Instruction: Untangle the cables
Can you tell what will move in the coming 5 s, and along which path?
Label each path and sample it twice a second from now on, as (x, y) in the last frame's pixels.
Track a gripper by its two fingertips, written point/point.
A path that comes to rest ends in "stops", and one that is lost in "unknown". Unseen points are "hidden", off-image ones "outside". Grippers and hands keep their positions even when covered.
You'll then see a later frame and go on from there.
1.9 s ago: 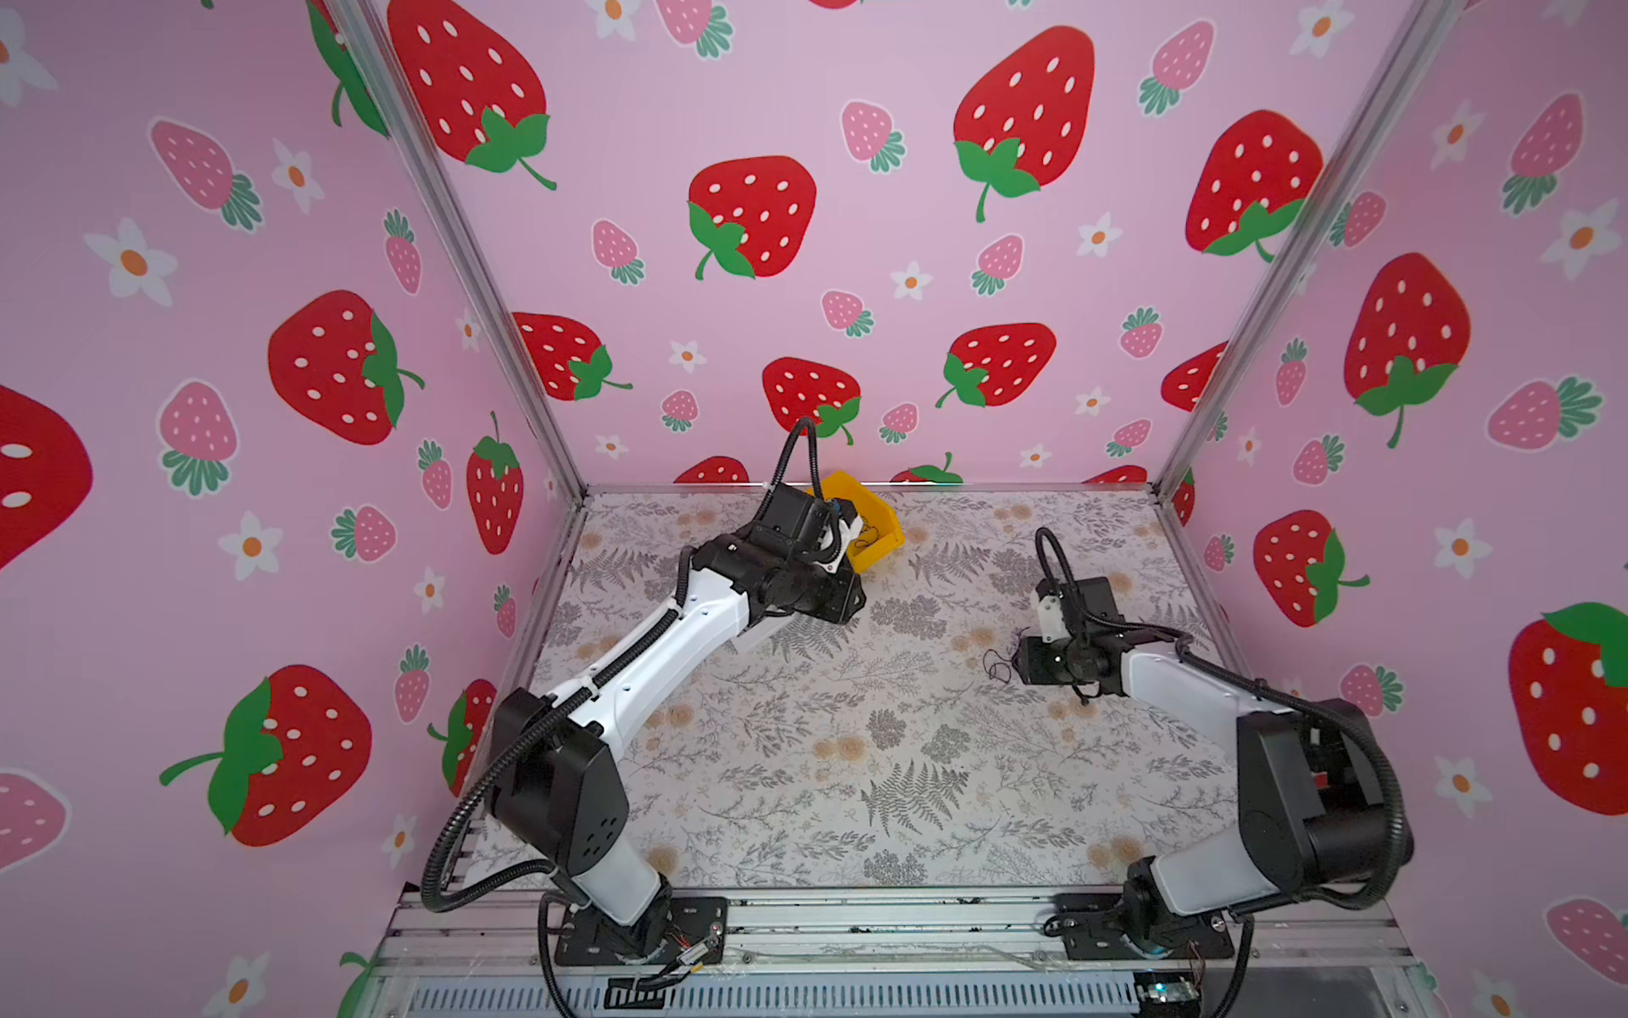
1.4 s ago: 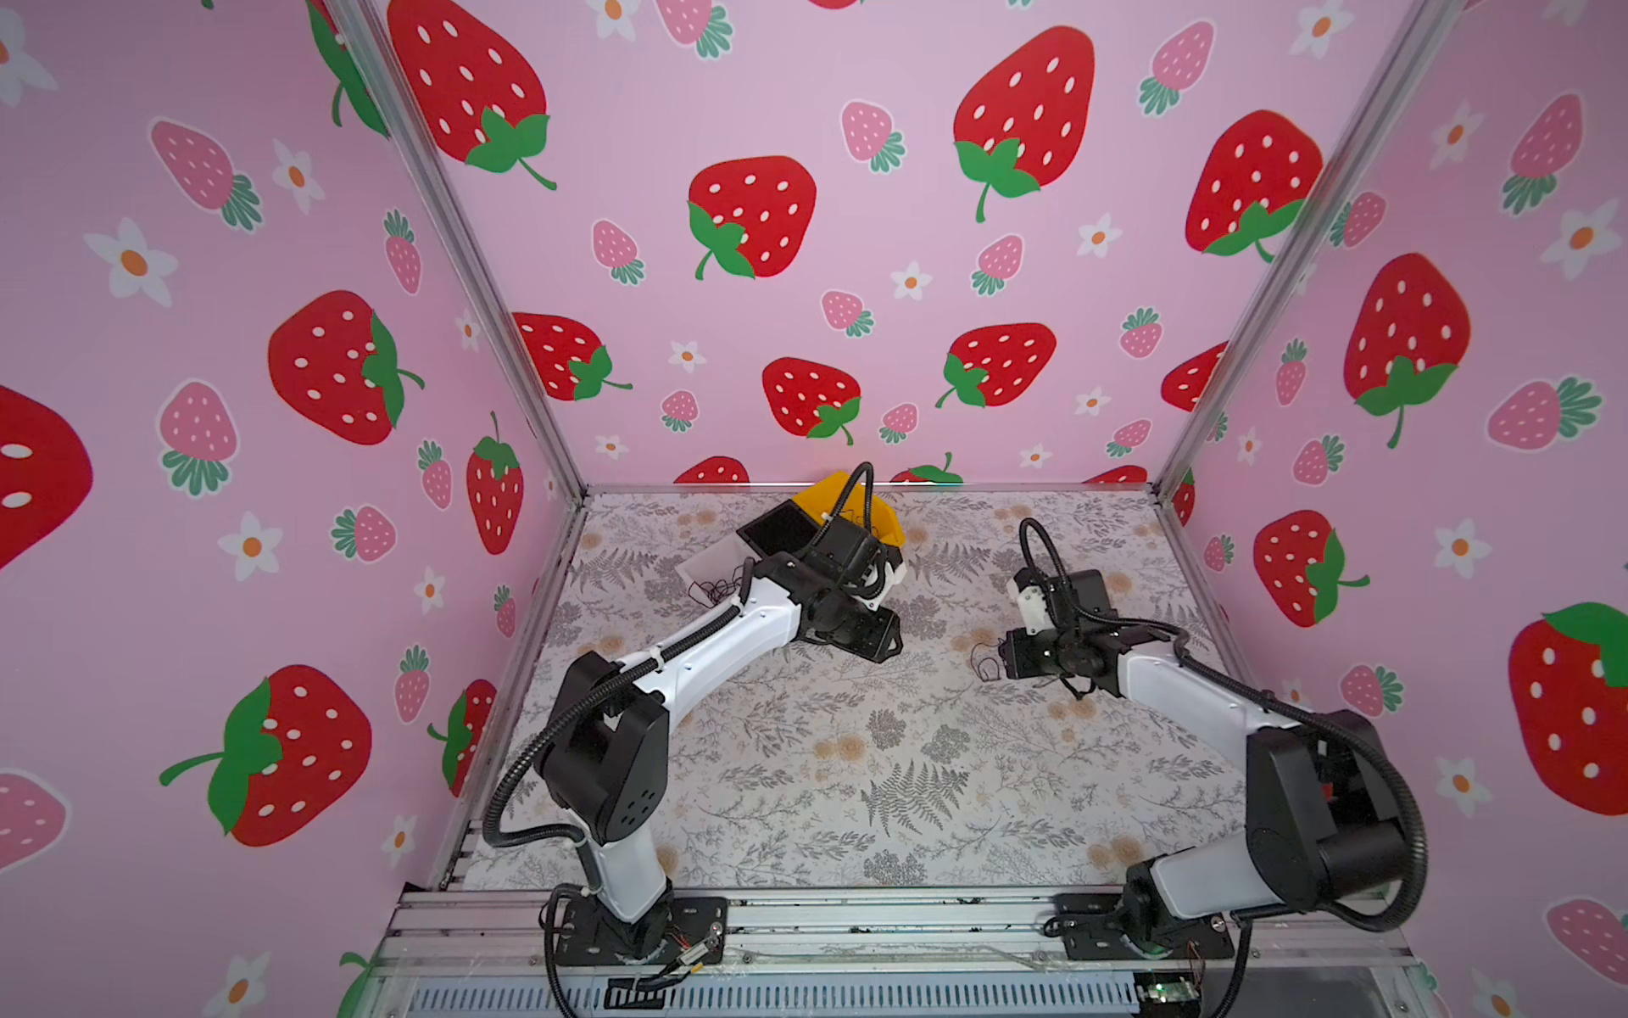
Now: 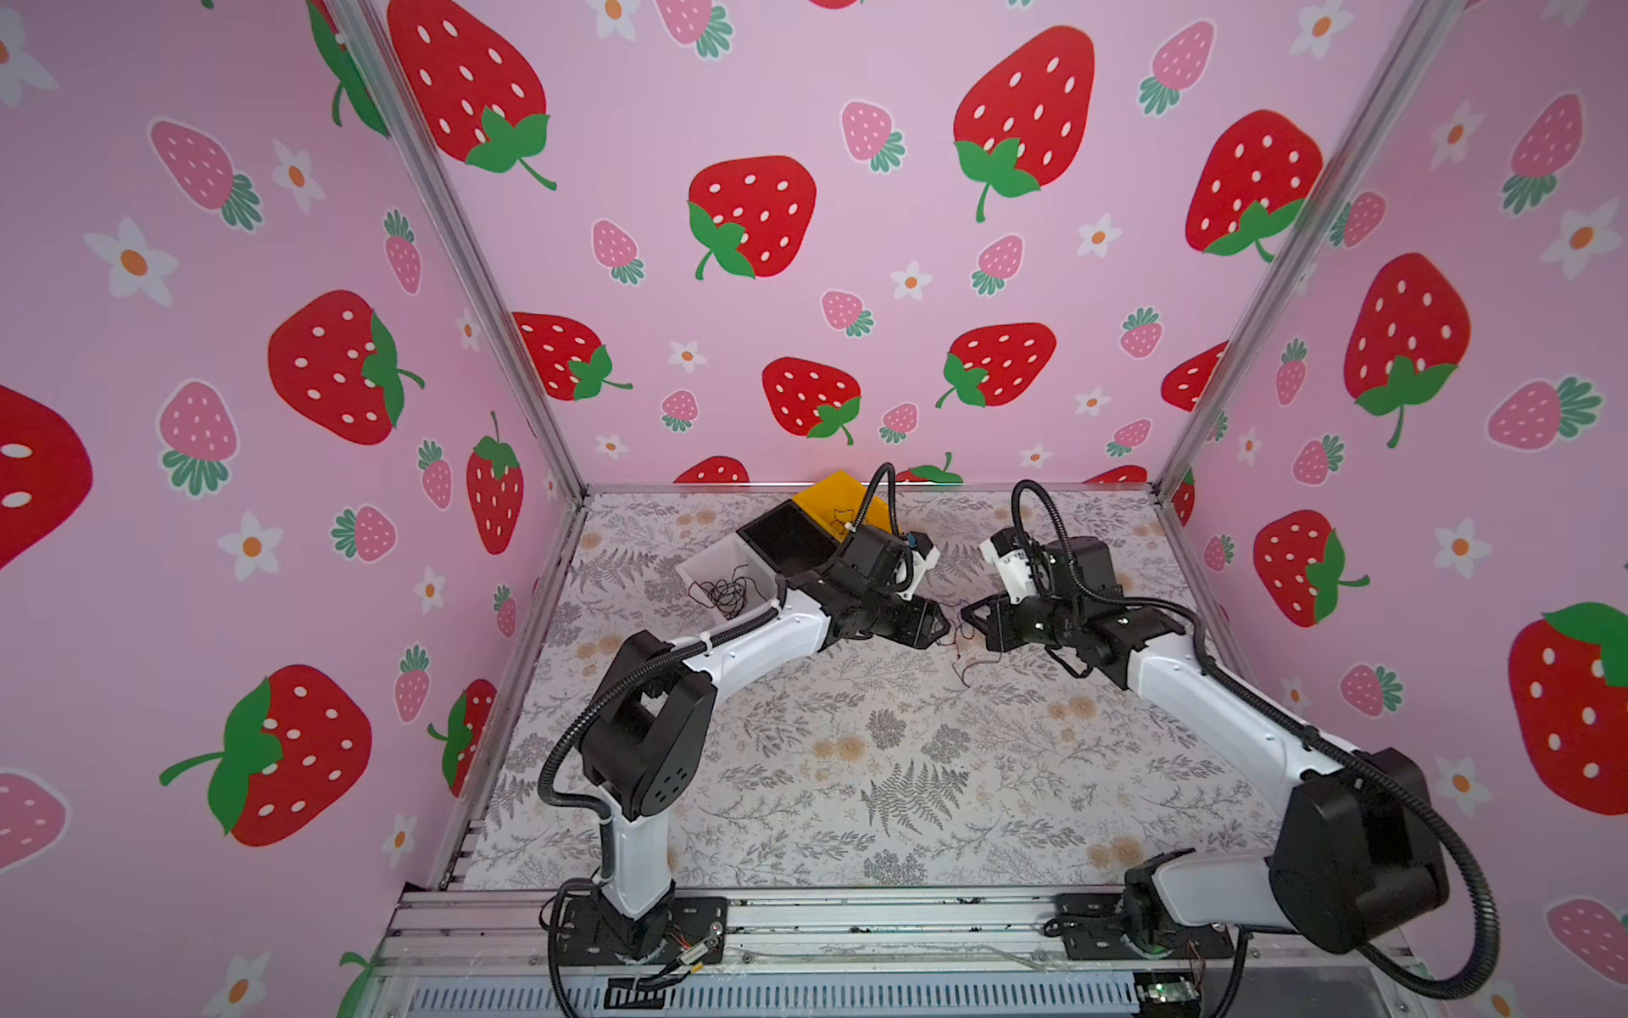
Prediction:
thin red cable: (969, 652) (950, 624) (946, 609) (950, 578) (920, 523) (872, 485) (855, 446) (851, 429) (835, 401) (845, 428) (824, 438)
robot's left gripper: (924, 621)/(947, 628) (899, 599)/(905, 600) (867, 563)/(868, 564) (864, 544)/(865, 544) (846, 515)/(849, 516) (812, 519)/(834, 522) (778, 540)/(801, 541) (775, 549)/(799, 550) (773, 554)/(796, 555) (789, 552)/(814, 552) (786, 559)/(810, 559)
robot's right gripper: (961, 612)/(961, 612) (957, 586)/(958, 586) (956, 571)/(957, 571) (955, 537)/(956, 537) (924, 487)/(925, 487) (878, 448)/(878, 447) (854, 419)/(855, 418) (846, 384)/(846, 384) (842, 360)/(843, 359) (839, 369)/(839, 369) (832, 393)/(832, 393)

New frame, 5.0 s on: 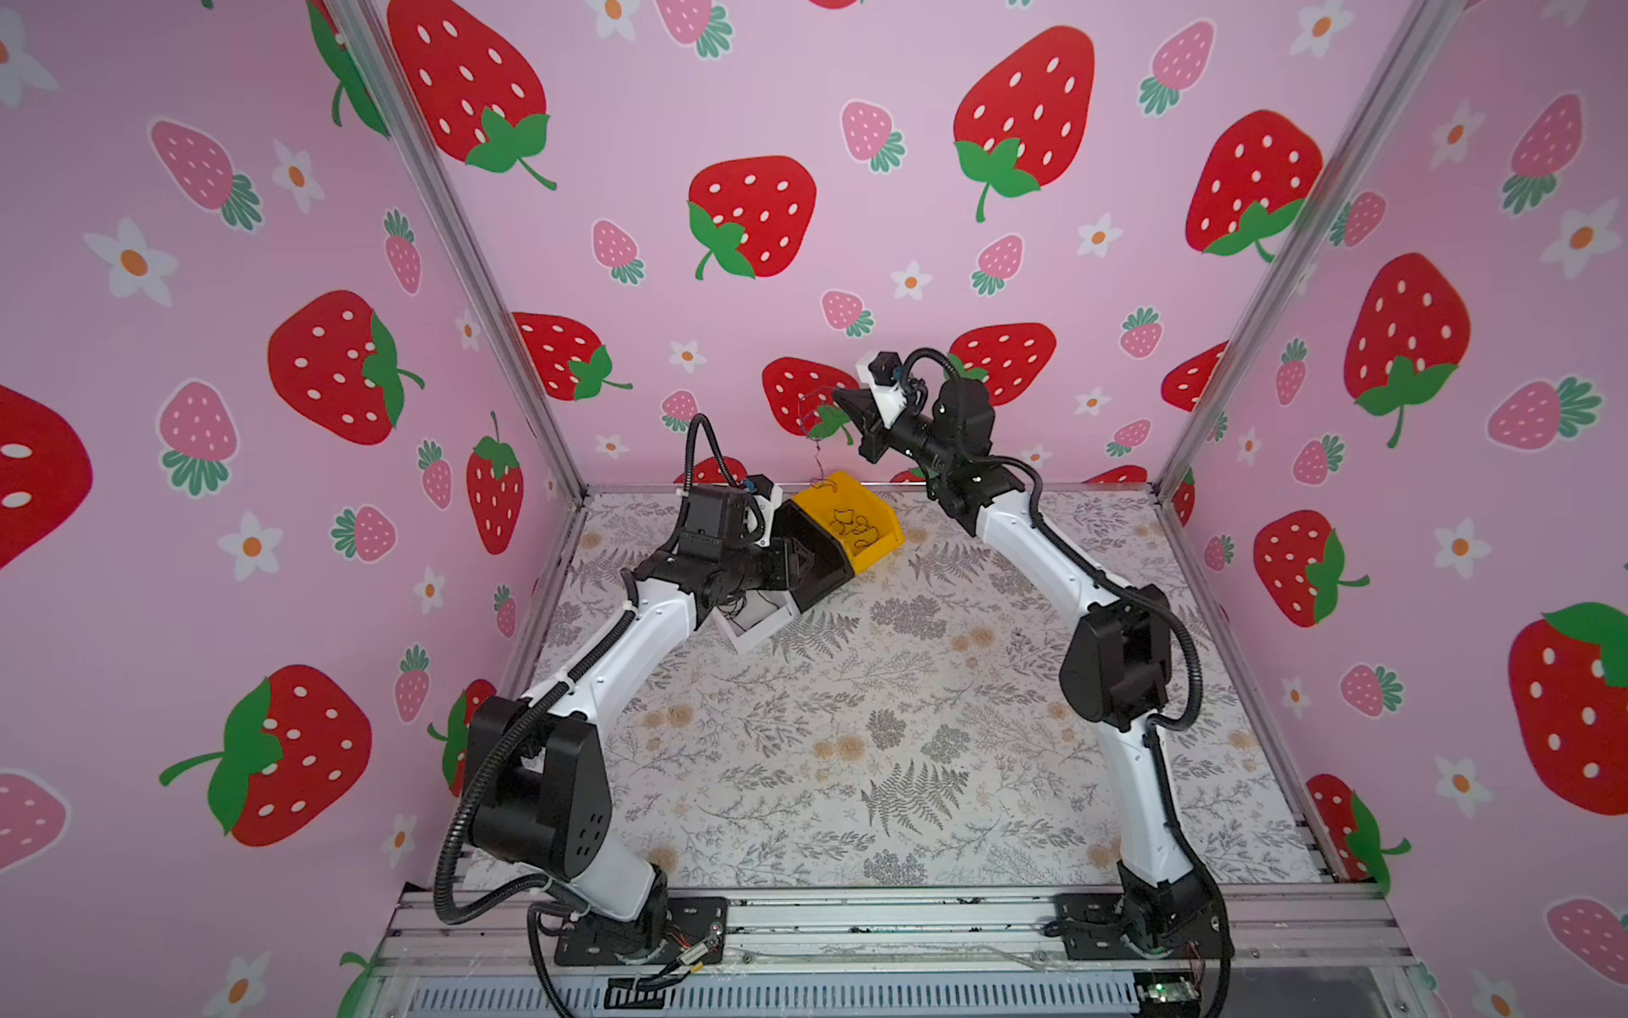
thin red cable: (824, 438) (820, 449) (822, 462) (827, 477) (830, 466) (832, 437) (834, 408) (837, 411) (837, 431) (835, 456) (837, 466)
robot's right gripper: (832, 393)/(832, 393) (829, 413)/(829, 412) (833, 441)/(833, 441) (842, 471)/(842, 470) (828, 411)/(828, 410) (827, 379)/(827, 379) (830, 349)/(831, 348) (836, 327)/(837, 326) (831, 389)/(831, 389) (838, 390)/(839, 389) (846, 421)/(846, 420)

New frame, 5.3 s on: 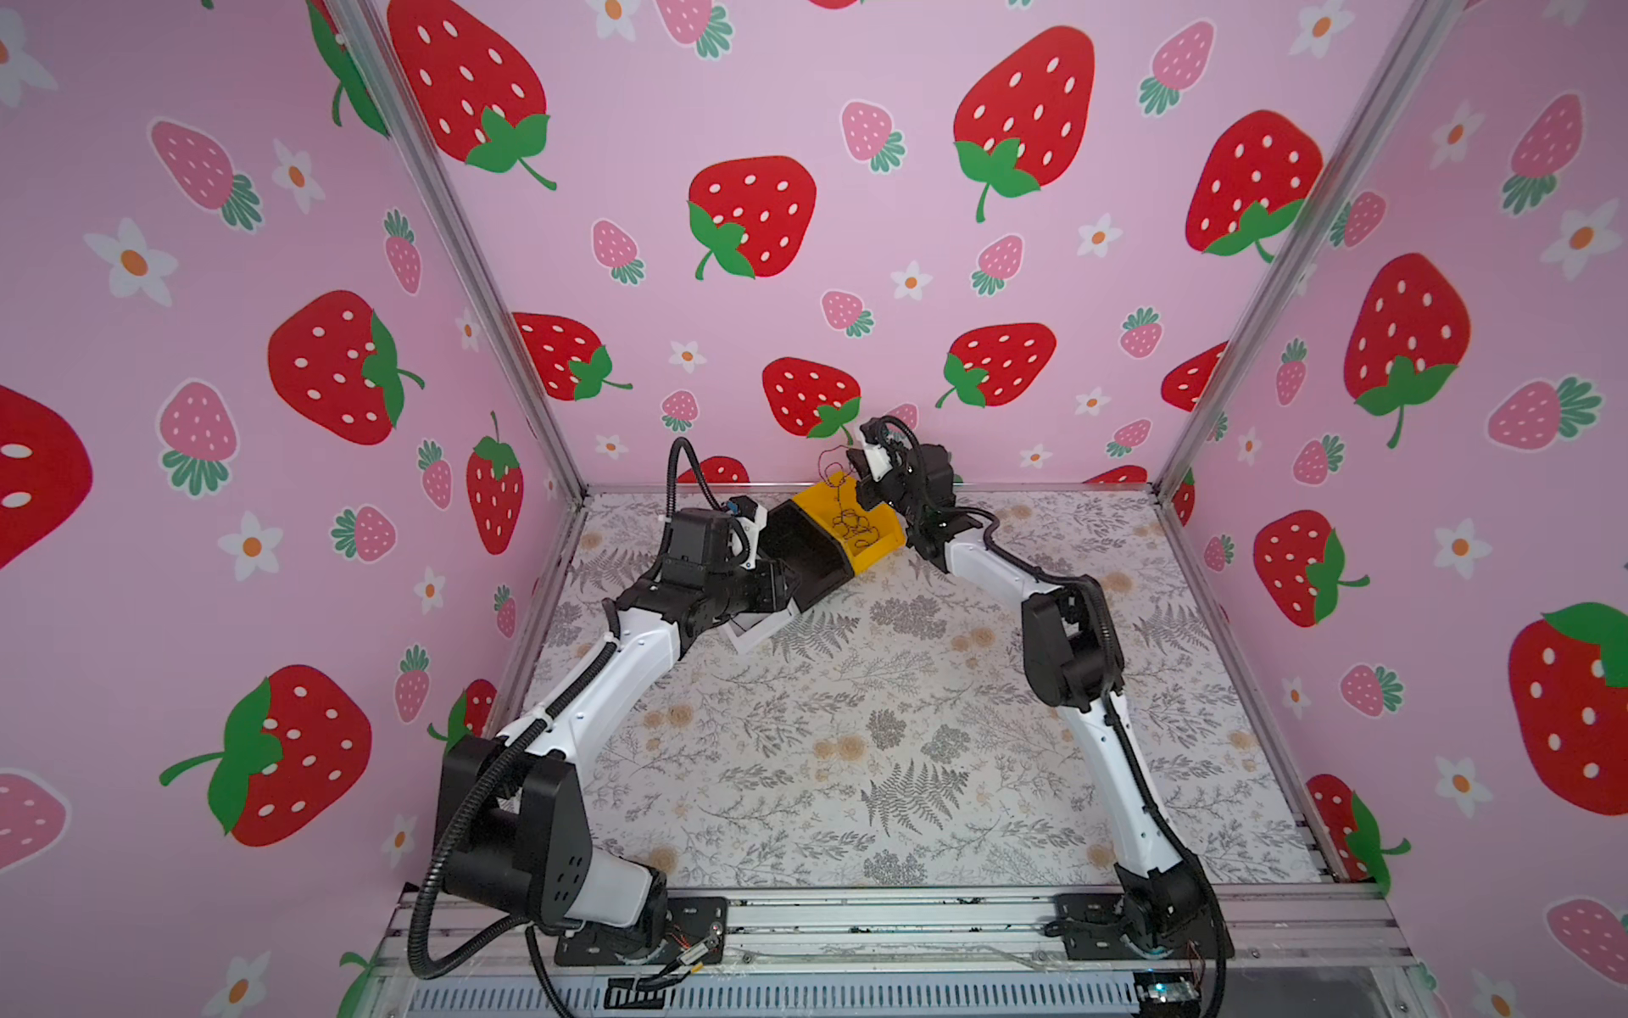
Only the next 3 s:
thin red cable: (837, 471) (845, 504) (853, 520) stops
robot's left gripper: (774, 579)/(798, 578) (773, 579)/(797, 578) (755, 573)/(781, 572) (711, 589)/(738, 583) (599, 670)/(663, 648) (621, 653)/(681, 639) (640, 644)/(698, 636)
robot's right gripper: (849, 447)/(850, 447) (853, 479)/(854, 479) (842, 497)/(872, 483) (869, 469)/(911, 447) (1028, 600)/(1092, 595) (1070, 625)/(1135, 629) (1073, 612)/(1137, 617)

